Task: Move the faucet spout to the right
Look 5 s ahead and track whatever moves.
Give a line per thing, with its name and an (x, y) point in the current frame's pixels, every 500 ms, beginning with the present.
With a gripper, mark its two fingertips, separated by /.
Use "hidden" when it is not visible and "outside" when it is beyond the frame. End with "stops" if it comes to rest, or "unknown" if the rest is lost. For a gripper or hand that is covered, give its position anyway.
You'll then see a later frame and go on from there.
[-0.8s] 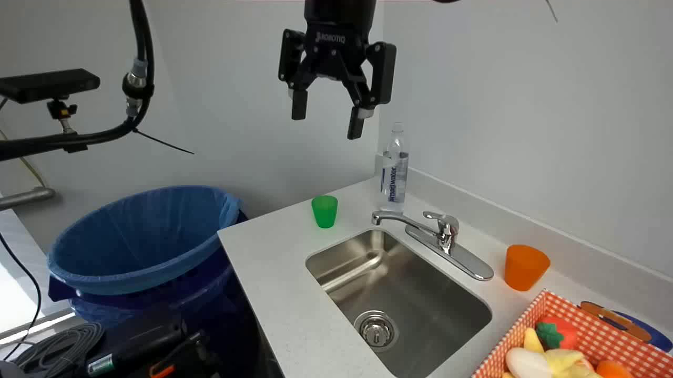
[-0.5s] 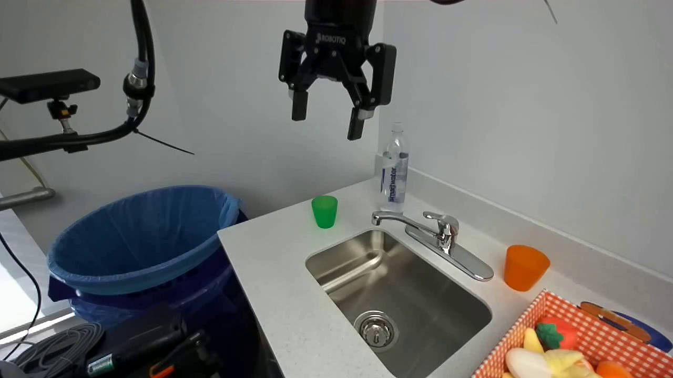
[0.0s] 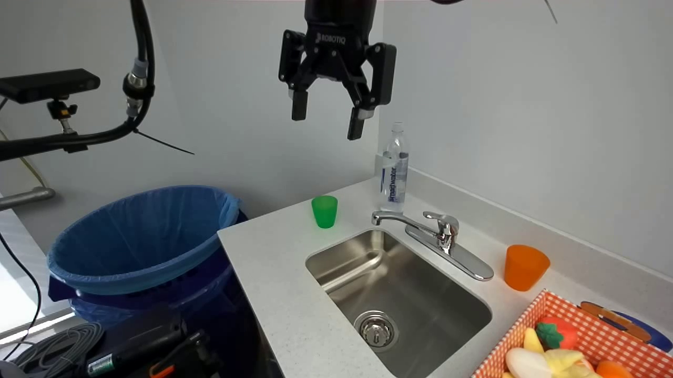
gripper: (354, 139)/(302, 122) (354, 139)/(302, 122) (354, 138)/(302, 122) (355, 146)/(305, 130) (372, 170)/(326, 155) (378, 190)/(338, 178) (385, 194)/(346, 183) (385, 195)/(345, 183) (385, 202)/(349, 191) (388, 207)/(356, 197) (391, 209)/(363, 199)

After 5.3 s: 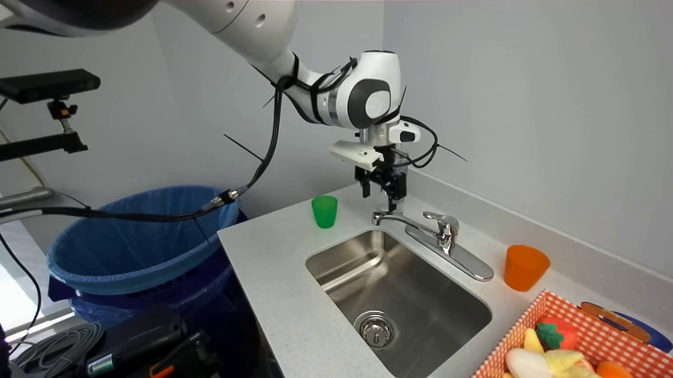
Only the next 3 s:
chrome faucet spout: (404, 222) (404, 222) (404, 222) (404, 222) (407, 226) (416, 235) (434, 245)
gripper: (392, 210)/(367, 198) (391, 212)/(377, 198) (384, 213)/(378, 207) (385, 213)/(385, 213) (391, 218)/(391, 218) (401, 233)/(401, 233) (420, 245)/(420, 245)

